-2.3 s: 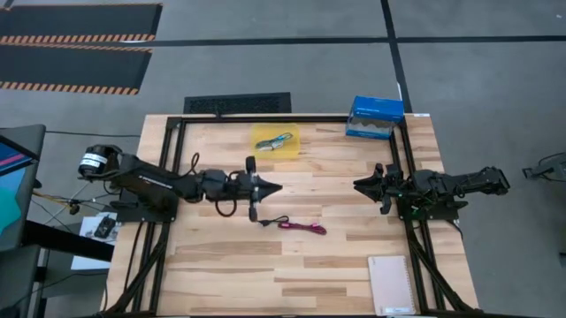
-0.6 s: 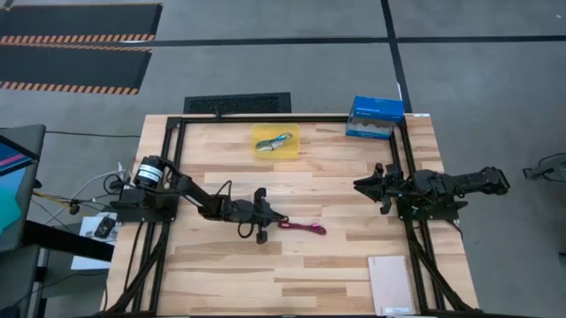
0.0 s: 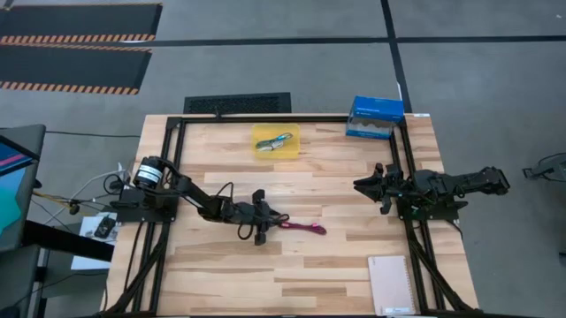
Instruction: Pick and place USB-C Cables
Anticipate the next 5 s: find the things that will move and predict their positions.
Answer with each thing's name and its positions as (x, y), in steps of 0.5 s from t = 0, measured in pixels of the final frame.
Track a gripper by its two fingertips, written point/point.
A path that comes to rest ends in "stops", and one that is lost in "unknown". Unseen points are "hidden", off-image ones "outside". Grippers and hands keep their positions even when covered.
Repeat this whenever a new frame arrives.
black bundled cable: (274, 219) (271, 217) (269, 216) (268, 216) (266, 214) (265, 213) (265, 213) (268, 213) (271, 208) (274, 202) (279, 196)
magenta bundled cable: (302, 228) (301, 219) (299, 212) stops
robot's left gripper: (282, 216)/(282, 223) (275, 202)/(278, 212) (272, 197)/(275, 207) (273, 200)/(277, 209) (266, 199)/(269, 209) (264, 208)/(269, 217) (263, 209)/(268, 217) (265, 212)/(266, 214) (266, 210)/(267, 212) (271, 205)/(272, 205) (276, 192)/(276, 192)

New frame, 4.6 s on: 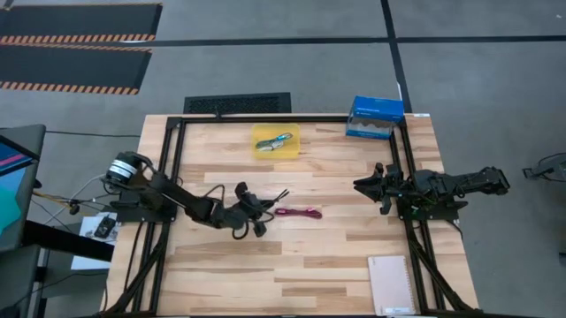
black bundled cable: (274, 201) (280, 195) (286, 187) (286, 177) (281, 146) (269, 127) (270, 129) (275, 137) (273, 140) (271, 141) (269, 143)
robot's left gripper: (273, 202)/(273, 203) (276, 190)/(276, 190) (284, 188)/(284, 188) (284, 179)/(284, 180) (280, 148)/(280, 148) (266, 119)/(266, 119) (270, 127)/(270, 127) (272, 138)/(272, 138) (271, 138)/(271, 138) (267, 143)/(267, 143) (266, 142)/(267, 144)

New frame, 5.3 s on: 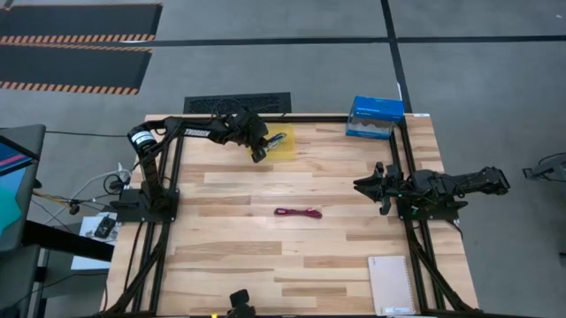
robot's left gripper: (266, 141)/(267, 145) (267, 137)/(270, 145) (272, 131)/(275, 139) (289, 117)/(291, 126) (311, 104)/(314, 114) (306, 115)/(309, 125) (295, 158)/(297, 168) (300, 191)/(301, 202) (300, 202)/(301, 212) (298, 206)/(299, 216) (298, 211)/(299, 211)

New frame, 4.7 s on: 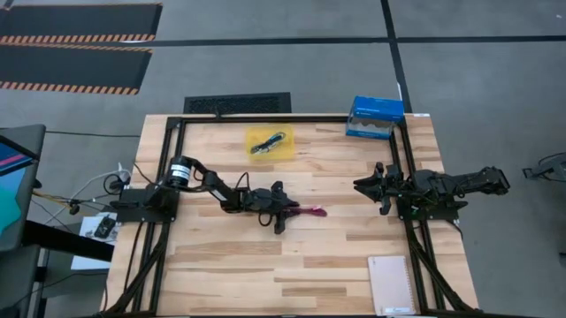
magenta bundled cable: (303, 211) (304, 208) (303, 208) (306, 201) (306, 184) (302, 170) (295, 157) (288, 145) (279, 137) (271, 131) (267, 133)
robot's left gripper: (299, 208)/(299, 214) (298, 210)/(299, 211) (300, 210)/(300, 210) (301, 200)/(301, 201) (301, 186)/(301, 186) (292, 174)/(292, 175) (292, 174)/(292, 174) (282, 151)/(282, 151) (270, 129)/(270, 130) (264, 128)/(264, 129) (264, 137)/(264, 137)

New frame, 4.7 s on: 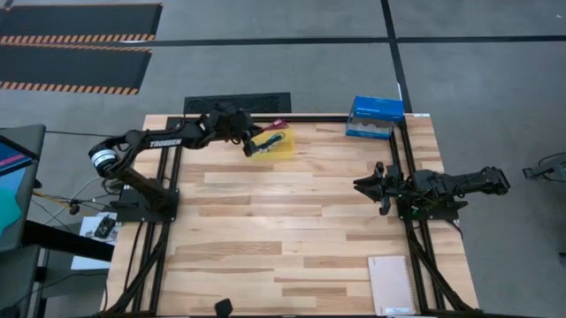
magenta bundled cable: (267, 129) (267, 136) (267, 143) stops
robot's left gripper: (262, 129)/(263, 130) (264, 139)/(264, 139) (265, 143)/(265, 143) (263, 145)/(264, 145) (269, 142)/(269, 142) (268, 139)/(269, 143) (271, 129)/(275, 137) (294, 96)/(298, 107) (250, 75)/(254, 89) (227, 107)/(232, 119) (223, 141)/(227, 150)

